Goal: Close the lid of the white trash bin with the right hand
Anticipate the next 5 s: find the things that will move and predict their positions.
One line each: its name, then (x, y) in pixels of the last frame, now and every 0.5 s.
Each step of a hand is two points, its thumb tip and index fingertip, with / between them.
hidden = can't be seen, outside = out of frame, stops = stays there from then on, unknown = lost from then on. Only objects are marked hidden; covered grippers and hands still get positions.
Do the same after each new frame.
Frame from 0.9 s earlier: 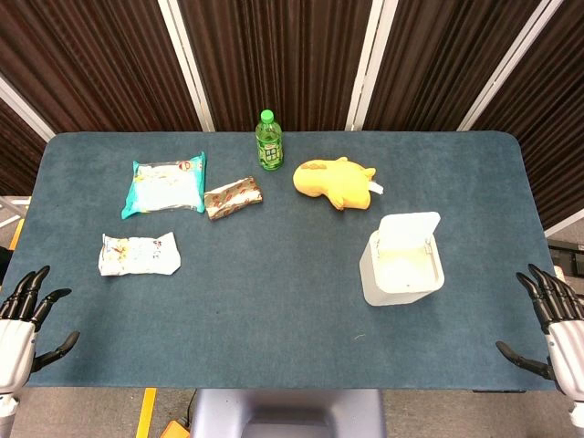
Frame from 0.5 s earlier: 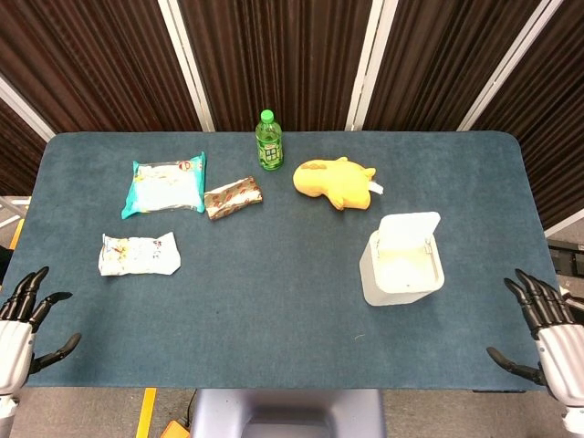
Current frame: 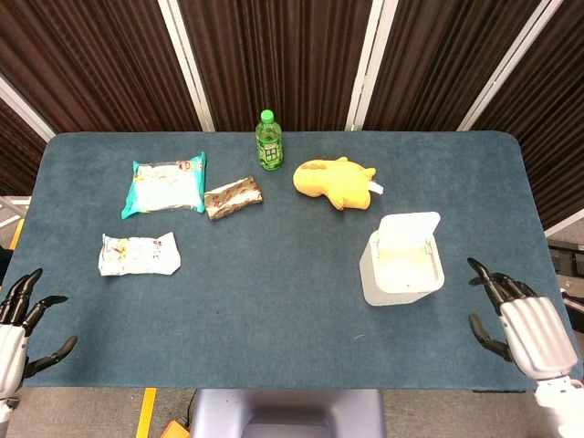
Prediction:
left robot hand: (76, 338)/(67, 298) (75, 339)/(68, 300) (72, 339)/(65, 302) (71, 339)/(63, 303) (70, 339)/(63, 303) (67, 338)/(58, 302) stops
right robot hand: (471, 316)/(469, 259) (450, 266)/(435, 214) (413, 253)/(401, 207) (404, 250)/(393, 206) (412, 262)/(400, 215) (421, 299)/(400, 250) (440, 322)/(418, 274) (450, 328)/(429, 281) (448, 327)/(428, 280) (465, 316)/(446, 270) (489, 317)/(488, 263)

